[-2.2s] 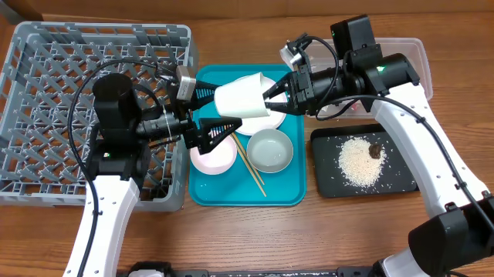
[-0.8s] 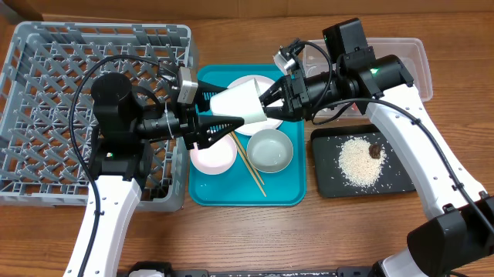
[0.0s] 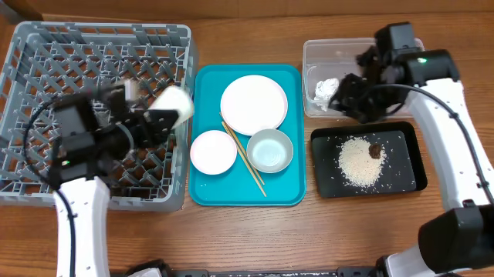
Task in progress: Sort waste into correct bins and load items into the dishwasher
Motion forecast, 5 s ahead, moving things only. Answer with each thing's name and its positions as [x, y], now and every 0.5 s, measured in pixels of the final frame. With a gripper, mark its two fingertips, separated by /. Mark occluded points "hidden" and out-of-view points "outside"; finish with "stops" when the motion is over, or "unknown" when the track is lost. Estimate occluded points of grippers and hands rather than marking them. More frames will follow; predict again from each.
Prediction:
white cup: [171, 106] [124, 146] [110, 153] [111, 154] [113, 157] hidden [113, 158] [113, 158] [113, 158] [113, 158] hidden
pink bowl: [213, 152] [213, 152] [213, 152] [213, 152] [213, 152] [213, 152] [213, 152] [213, 152] [212, 157] [211, 155] [197, 116]
robot's left gripper: [157, 117]/[174, 114] [108, 166]/[127, 151] [94, 170]/[115, 155] [96, 168]/[121, 148] [103, 140]/[134, 119] [178, 129]/[216, 129] [218, 156]/[237, 161] [225, 163]/[230, 165] [228, 172]/[232, 173] [230, 166]/[230, 166] [220, 107]/[220, 107]
robot's right gripper: [331, 107]/[345, 112] [368, 106]/[385, 112] [368, 107]/[385, 114] [369, 109]/[385, 115] [368, 110]/[385, 117] [367, 110]/[388, 117] [367, 110]/[388, 118] stops

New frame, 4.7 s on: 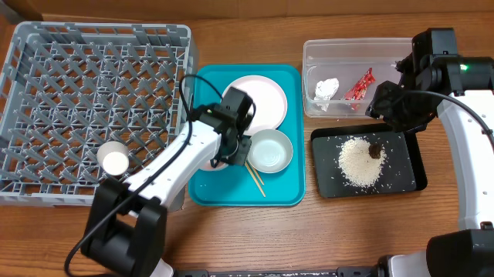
pink bowl: [212, 150] [188, 93] [155, 88] [137, 83] [124, 87] [113, 98] [110, 105] stops
robot's left gripper: [233, 153]/[233, 153] [196, 94]/[196, 94] [153, 86]/[153, 86] [136, 79]/[136, 79] [121, 85]/[121, 85] [101, 117]/[106, 101] [78, 108]/[94, 93] [158, 91]/[191, 90] [246, 113]/[276, 128] [271, 154]/[292, 172] [278, 163]/[278, 163]
robot's right gripper: [367, 114]/[388, 121] [367, 114]/[388, 121] [367, 116]/[388, 124] [367, 116]/[388, 124] [368, 117]/[388, 124] [368, 117]/[388, 124] [368, 117]/[388, 124] [359, 115]/[398, 130] [379, 111]/[416, 132] stops

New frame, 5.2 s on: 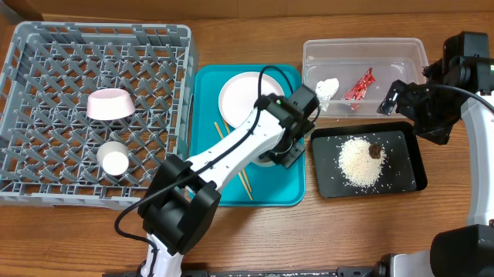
pale grey bowl: [266, 145] [255, 92] [191, 63] [153, 52] [148, 63] [142, 74] [137, 83] stops
robot's left gripper: [281, 156]/[282, 156] [274, 100]/[274, 100] [200, 59]/[200, 59] [149, 43]/[149, 42] [143, 58]/[143, 58] [120, 83]/[124, 65] [79, 77]/[102, 62] [96, 109]/[135, 89] [139, 135]/[182, 118] [198, 151]/[235, 141] [204, 165]/[235, 157]

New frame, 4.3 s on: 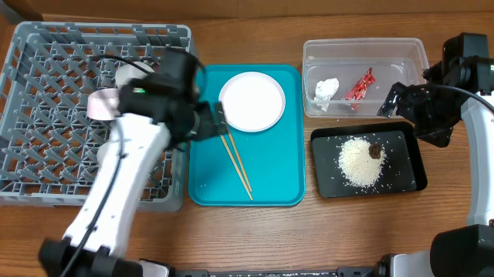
wooden chopstick: [233, 161] [228, 161] [223, 161] [217, 157] [207, 136] [169, 124] hidden hidden hidden hidden hidden
wooden chopstick: [236, 152] [236, 152] [236, 152] [236, 152] [236, 152] [236, 152] [236, 152] [236, 152] [236, 152] [230, 155] [214, 145]
robot's left gripper: [185, 139]/[224, 127] [203, 160]/[236, 151] [209, 166]/[228, 162] [218, 162]/[218, 162] [210, 134]/[210, 134] [161, 114]/[162, 114] [158, 121]/[176, 120] [207, 125]/[231, 125] [223, 152]/[247, 152] [220, 162]/[238, 162] [224, 169]/[224, 169]

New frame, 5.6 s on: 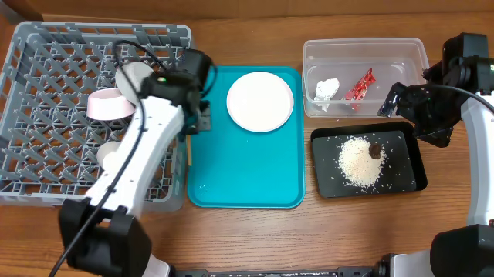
pale pink plate: [260, 102] [260, 102] [260, 102] [256, 104] [246, 109] [236, 115] [222, 108] [203, 82] [187, 62] [183, 68] [180, 73]
robot's left gripper: [187, 126]/[187, 126] [165, 124]/[166, 124] [162, 127]/[182, 128] [220, 100]/[244, 110] [252, 115]/[273, 132] [252, 138]/[257, 142] [258, 129]/[258, 129] [237, 72]/[237, 72] [198, 59]/[198, 59] [175, 68]/[188, 61] [151, 76]/[177, 65]
robot's right gripper: [379, 115]/[416, 135] [379, 115]/[416, 135] [379, 115]/[416, 135] [379, 115]/[416, 135] [379, 115]/[416, 135] [379, 114]/[416, 135] [379, 115]/[416, 135] [379, 115]/[416, 135] [379, 115]/[416, 136] [379, 116]/[416, 136] [377, 103]/[413, 123]

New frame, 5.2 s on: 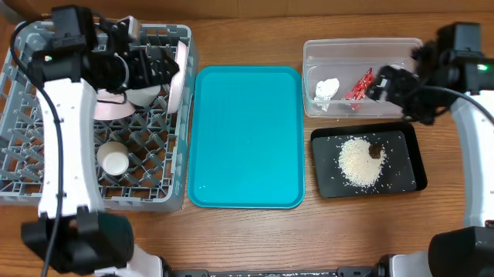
robot's left gripper: [148, 80]/[182, 72] [145, 126]/[187, 122] [141, 136]/[184, 132] [128, 160]/[175, 158] [130, 171]/[176, 169] stops
robot's right gripper: [359, 90]/[396, 105] [326, 92]/[364, 95] [340, 101]/[380, 105] [360, 152]/[403, 153] [360, 157]/[403, 159] [363, 163]/[408, 164] [365, 171]/[407, 168] [360, 155]/[400, 150] [352, 159]/[392, 153] stops

